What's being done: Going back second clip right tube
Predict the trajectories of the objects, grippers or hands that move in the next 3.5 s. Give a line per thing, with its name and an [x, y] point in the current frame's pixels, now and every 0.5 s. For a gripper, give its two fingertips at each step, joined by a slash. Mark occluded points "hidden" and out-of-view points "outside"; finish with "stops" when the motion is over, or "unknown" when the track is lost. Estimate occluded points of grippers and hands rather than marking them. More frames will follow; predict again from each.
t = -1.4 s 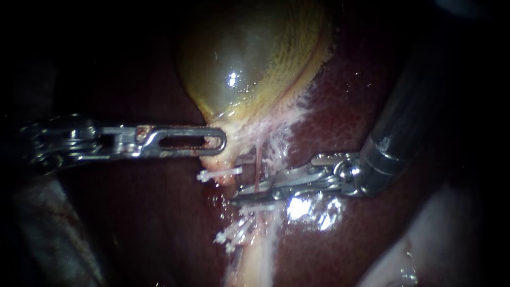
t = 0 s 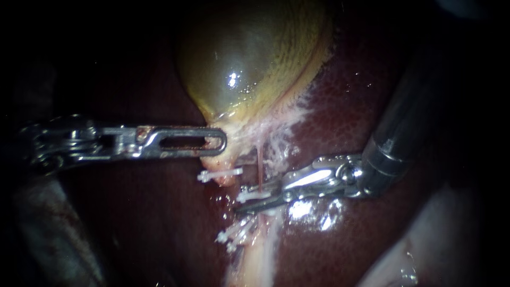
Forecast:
white surgical clip: [254, 195] [254, 195] [255, 195] [258, 195] [261, 195] [263, 195] [266, 195] [268, 195]
left gripper: [226, 141]/[223, 144] [226, 141]/[223, 144] [228, 141]/[225, 144] [231, 139]/[228, 143] [235, 138]/[232, 142] [244, 139]/[241, 143] [253, 141]/[250, 145] [258, 142]/[255, 146]
right gripper: [241, 191]/[236, 210] [254, 184]/[250, 209] [273, 175]/[269, 205] [299, 163]/[297, 197] [325, 151]/[325, 190] [323, 150]/[321, 189] [321, 149]/[317, 189] [320, 149]/[314, 188]

